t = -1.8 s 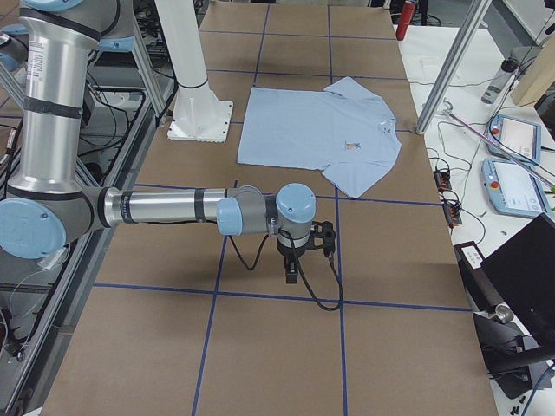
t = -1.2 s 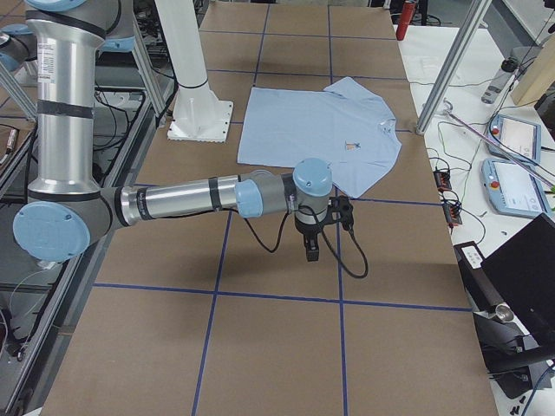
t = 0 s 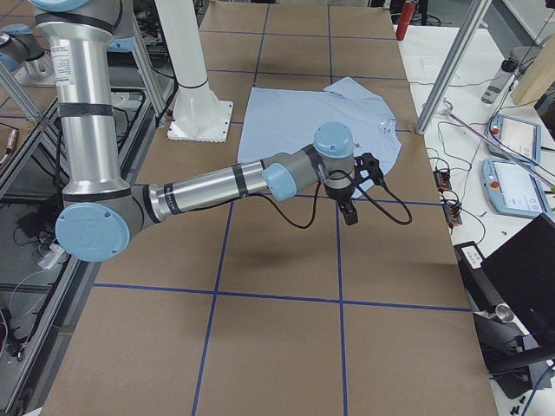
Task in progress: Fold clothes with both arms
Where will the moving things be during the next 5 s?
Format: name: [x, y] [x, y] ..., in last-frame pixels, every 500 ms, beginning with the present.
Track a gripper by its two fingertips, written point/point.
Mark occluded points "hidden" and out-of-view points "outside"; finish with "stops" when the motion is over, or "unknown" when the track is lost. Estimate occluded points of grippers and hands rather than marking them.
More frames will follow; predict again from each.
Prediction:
robot's right gripper: [337, 194]/[349, 219] [340, 172]/[343, 194] [352, 180]/[354, 196] [353, 190]/[355, 203] [353, 193]/[354, 201] [354, 196]/[354, 198] [358, 189]/[358, 189] [360, 162]/[360, 162] [356, 144]/[356, 144] [355, 144]/[355, 144] [358, 138]/[357, 141]

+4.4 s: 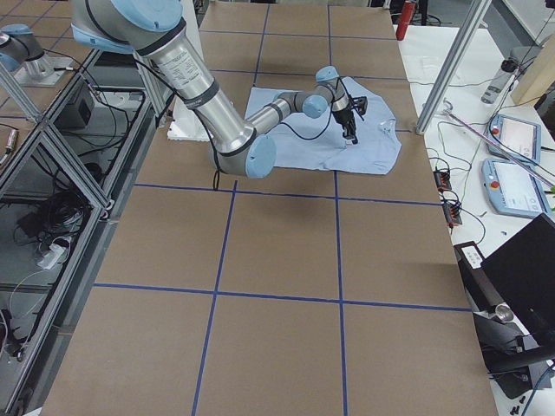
robot's left gripper: outside outside outside [344, 3]/[337, 11] [346, 41]/[346, 45] [351, 66]/[351, 70] [352, 73]/[353, 78] [349, 78]/[349, 82] [348, 79]/[348, 83] [349, 81]/[349, 81] [350, 83]/[350, 84]
robot's right gripper: [355, 144]/[355, 144] [357, 141]/[356, 142] [362, 124]/[361, 135] [367, 117]/[370, 132] [370, 138]/[378, 158] [370, 152]/[379, 173] [369, 155]/[379, 176] stops

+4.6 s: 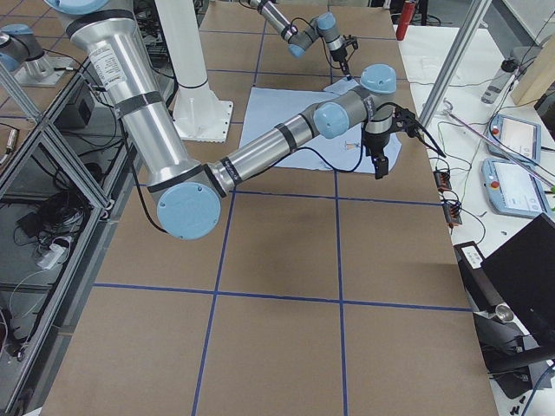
robot's left gripper: [350, 81]/[350, 81] [349, 87]/[349, 88] [347, 98]/[347, 98] [350, 103]/[350, 103] [344, 94]/[345, 99] [325, 81]/[323, 88] [294, 79]/[292, 84] [265, 78]/[265, 83] [252, 86]/[253, 90] stops
robot's right gripper: [369, 157]/[378, 178] [369, 157]/[378, 178] [369, 157]/[378, 178] [369, 157]/[378, 178] [360, 159]/[368, 181] [320, 149]/[320, 171] [274, 145]/[268, 165] [249, 144]/[242, 163] stops

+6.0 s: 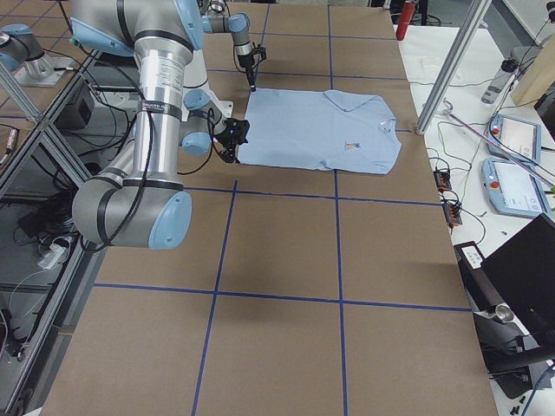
robot's left gripper: [254, 89]/[254, 93] [254, 91]/[254, 94] [253, 91]/[253, 93] [254, 91]/[254, 91] [254, 91]/[254, 91] [253, 93]/[253, 93] [253, 93]/[253, 93] [253, 93]/[253, 93] [253, 92]/[253, 92] [243, 68]/[243, 68] [243, 36]/[243, 36]
robot's right gripper: [246, 144]/[239, 162] [246, 144]/[238, 162] [246, 144]/[239, 162] [246, 143]/[238, 161] [245, 141]/[237, 155] [245, 148]/[236, 160] [245, 154]/[237, 165] [244, 157]/[240, 163] [243, 158]/[243, 158] [234, 129]/[233, 130] [236, 112]/[236, 113]

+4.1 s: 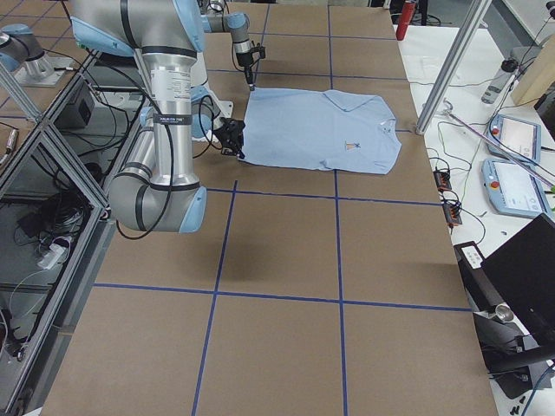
light blue t-shirt: [319, 131] [314, 128] [309, 125] [307, 123] [313, 124] [317, 126] stops
robot's left gripper: [253, 91]/[253, 91] [240, 59]/[240, 59] [248, 35]/[248, 35] [286, 36]/[286, 36] [314, 47]/[314, 47] [334, 66]/[334, 66] [345, 83]/[345, 83] [347, 87]/[347, 87] [346, 87]/[346, 89] [335, 77]/[333, 84] [305, 77]/[303, 84]
robot's right gripper: [243, 155]/[243, 156] [231, 124]/[231, 124] [241, 110]/[240, 111] [276, 106]/[275, 106] [308, 116]/[308, 116] [333, 134]/[333, 135] [342, 153]/[342, 153] [343, 158]/[343, 158] [344, 158]/[343, 159] [347, 148]/[344, 160] [347, 144]/[342, 159]

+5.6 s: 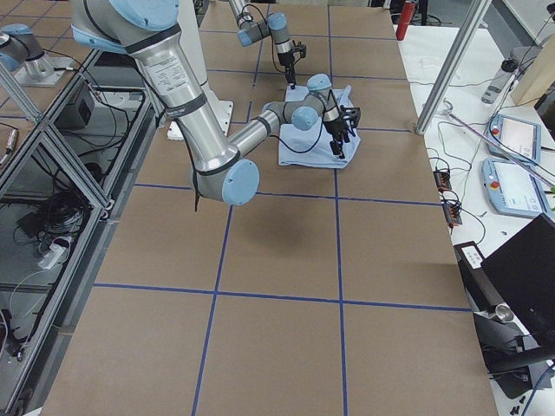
light blue t-shirt: [318, 127] [318, 126] [318, 125] [324, 119] [335, 108] [344, 99] stops
robot's left gripper: [295, 86]/[294, 90] [293, 88]/[292, 91] [292, 89]/[292, 89] [317, 75]/[317, 75] [361, 69]/[361, 69] [374, 65]/[374, 68] [370, 58]/[366, 69] stops
robot's right gripper: [347, 144]/[342, 159] [347, 144]/[343, 159] [347, 144]/[342, 159] [347, 145]/[342, 160] [347, 144]/[342, 159] [344, 138]/[339, 153] [342, 123]/[337, 137] [344, 119]/[339, 131] [339, 124]/[336, 132] [335, 125]/[333, 131] [333, 125]/[331, 130]

